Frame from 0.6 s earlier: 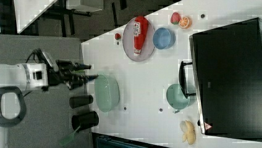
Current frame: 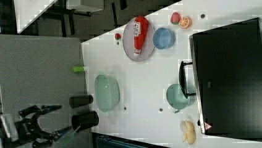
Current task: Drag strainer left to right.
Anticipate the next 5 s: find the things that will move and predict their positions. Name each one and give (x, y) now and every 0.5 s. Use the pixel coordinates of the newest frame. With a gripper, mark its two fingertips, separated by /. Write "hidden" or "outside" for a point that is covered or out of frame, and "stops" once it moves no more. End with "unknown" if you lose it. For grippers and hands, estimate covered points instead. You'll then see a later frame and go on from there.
green oval strainer: (106, 93) (106, 93) (106, 93) (106, 93) (107, 92) (110, 89) (112, 86) (118, 85) (127, 82) (136, 79) (145, 78)
black robot gripper: (61, 107)/(72, 127) (72, 103)/(79, 120) (82, 99)/(86, 114) (98, 95)/(102, 109) (111, 91)/(116, 106) (114, 88)/(120, 103) (117, 85)/(124, 100) (123, 86)/(130, 102) (134, 84)/(140, 101) (145, 81)/(151, 98) (155, 79)/(160, 97)

